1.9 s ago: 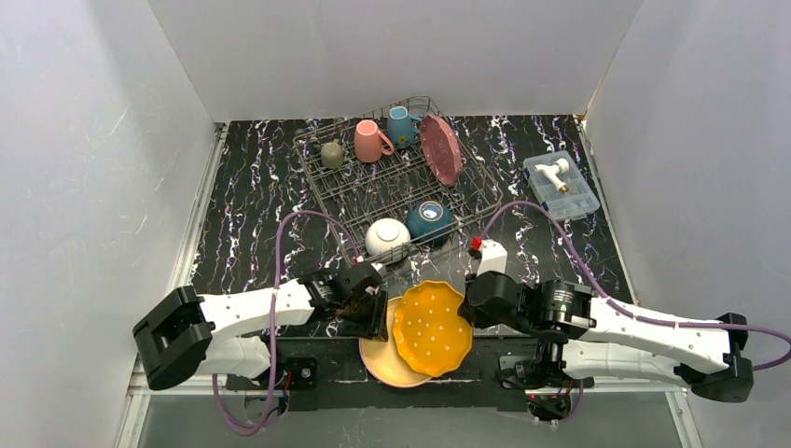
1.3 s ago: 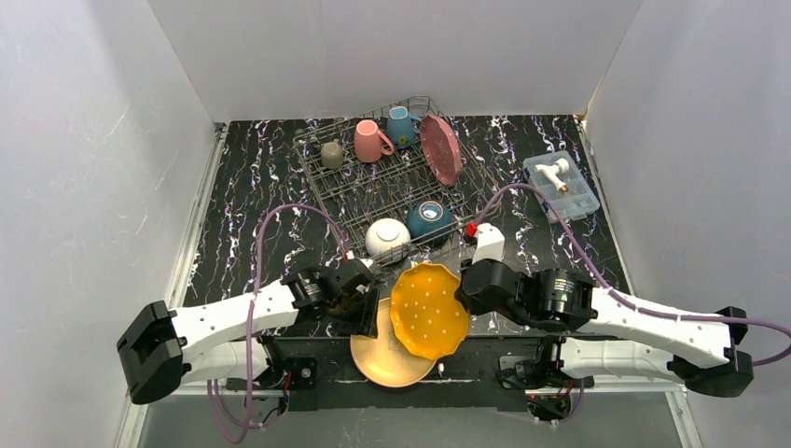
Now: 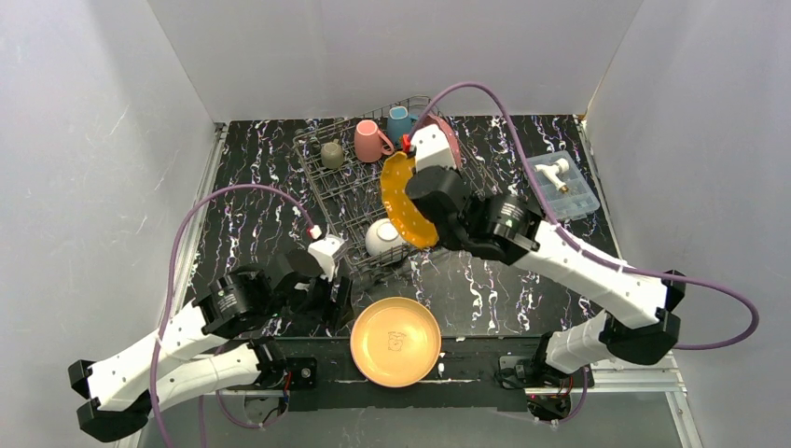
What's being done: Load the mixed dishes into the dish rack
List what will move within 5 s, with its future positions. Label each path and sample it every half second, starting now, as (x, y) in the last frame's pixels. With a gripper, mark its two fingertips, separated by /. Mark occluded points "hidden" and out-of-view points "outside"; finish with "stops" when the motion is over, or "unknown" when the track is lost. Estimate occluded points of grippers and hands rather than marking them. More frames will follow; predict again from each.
orange scalloped plate with white dots: (409, 200) (415, 171) (417, 158) stops
robot's right gripper: (435, 184)/(441, 182) (428, 148)/(434, 146) (427, 136)/(433, 134) (424, 129)/(428, 126) (426, 128)/(430, 126) (429, 127)/(433, 125) (428, 134)/(432, 132) (428, 144)/(433, 142) (423, 148)/(440, 142) (418, 145)/(445, 137) (415, 143)/(448, 135)

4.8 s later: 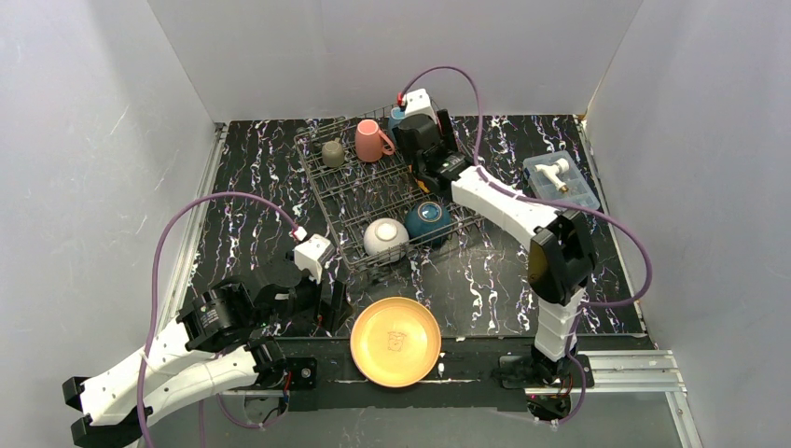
pale yellow round plate: (395, 342) (395, 342) (395, 342) (395, 342) (395, 342) (396, 341) (398, 338) (400, 334) (403, 322) (403, 316) (412, 311)
robot's left gripper: (325, 287)/(354, 308) (326, 287)/(355, 308) (332, 298)/(362, 315) (338, 316)/(369, 327) (337, 322)/(368, 331) (337, 322)/(368, 332) (337, 322)/(368, 332) (337, 322)/(368, 332) (340, 324)/(371, 334) (358, 324)/(385, 333) (372, 325)/(388, 330)
robot's right gripper: (416, 143)/(446, 135) (415, 151)/(447, 142) (433, 199)/(463, 190) (439, 268)/(461, 261) (427, 313)/(442, 306) (431, 321)/(441, 316) (434, 322)/(437, 321) (437, 319)/(437, 319) (440, 305)/(440, 305) (444, 299)/(444, 299) (448, 296)/(448, 296)

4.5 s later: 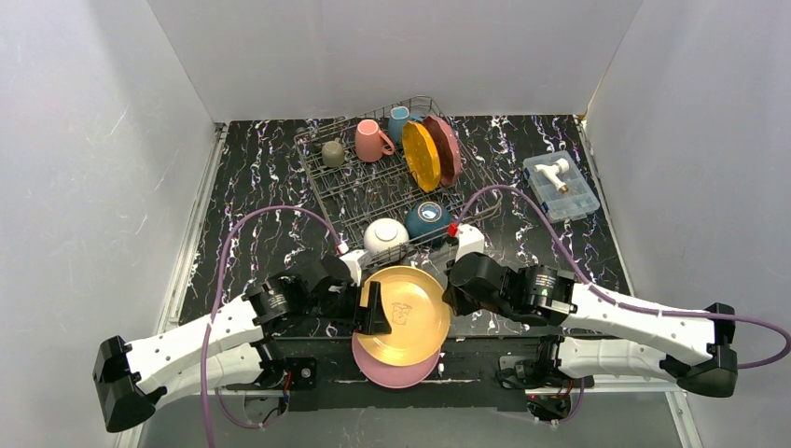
pale yellow round plate: (403, 316) (412, 311) (414, 310) (415, 310) (418, 315) (419, 313) (419, 306) (412, 281) (400, 238) (397, 196) (403, 171)
robot's left gripper: (369, 324)/(389, 330) (379, 326)/(384, 327) (381, 323)/(382, 323) (382, 323)/(383, 324) (385, 326)/(386, 326) (385, 325)/(386, 326) (370, 315)/(386, 325) (335, 291)/(362, 307) (320, 288)/(350, 306) stops
robot's right gripper: (445, 297)/(445, 297) (456, 294)/(456, 294) (460, 294)/(460, 294) (453, 300)/(473, 291) (441, 312)/(456, 302) (441, 310)/(445, 307) (441, 303)/(446, 300) (433, 270)/(439, 267) (420, 222)/(427, 219) (410, 182)/(417, 178) (417, 160)/(423, 157)

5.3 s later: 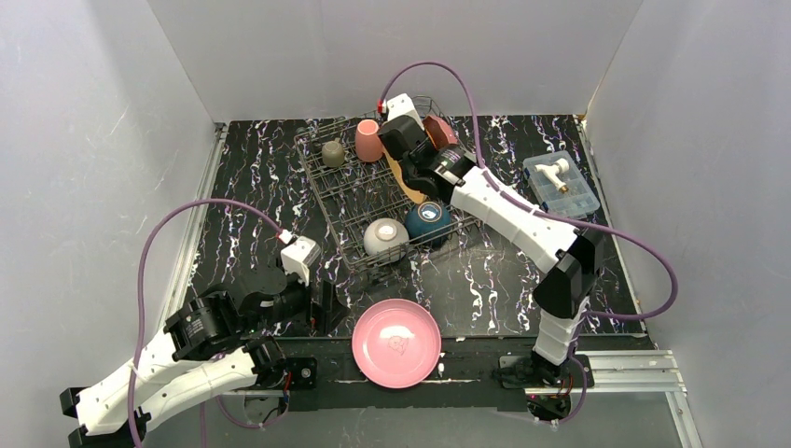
robot's left gripper: (321, 290)/(350, 309) (323, 291)/(351, 310) (323, 290)/(351, 310) (323, 290)/(352, 310) (323, 290)/(351, 309) (323, 290)/(351, 309) (323, 290)/(351, 309) (323, 290)/(352, 309) (324, 290)/(353, 309) (324, 294)/(353, 310) (331, 321)/(361, 329)
robot's right gripper: (417, 157)/(424, 155) (416, 152)/(422, 150) (415, 153)/(421, 151) (412, 155)/(418, 153) (411, 156)/(417, 154) (402, 159)/(418, 153) (397, 160)/(418, 153) (392, 160)/(418, 152) (392, 150)/(422, 143) (405, 178)/(435, 170) (426, 231)/(453, 223)

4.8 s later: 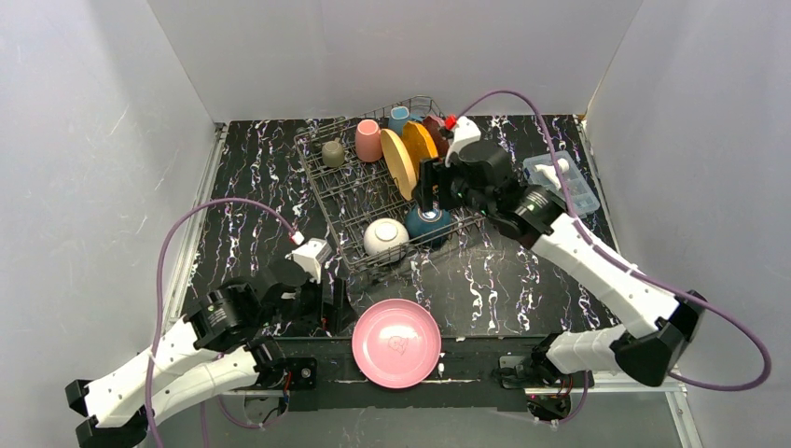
light pink round plate: (395, 343) (395, 343) (395, 343) (395, 343) (398, 344) (402, 343) (403, 334) (402, 329) (402, 320) stops
robot's left gripper: (327, 302)/(357, 315) (333, 330)/(363, 336) (342, 339)/(367, 341) (352, 341)/(369, 342) (362, 343)/(366, 343) (363, 342)/(363, 342) (363, 329)/(363, 329) (362, 325)/(362, 325) (360, 315)/(360, 315) stops
robot's right gripper: (412, 192)/(441, 183) (428, 250)/(452, 243) (424, 283)/(446, 277) (429, 303)/(450, 298) (429, 303)/(449, 299) (433, 304)/(455, 299) (432, 299)/(457, 292) (425, 302)/(446, 294) (422, 315)/(439, 306) (421, 315)/(429, 310) (424, 313)/(428, 311)

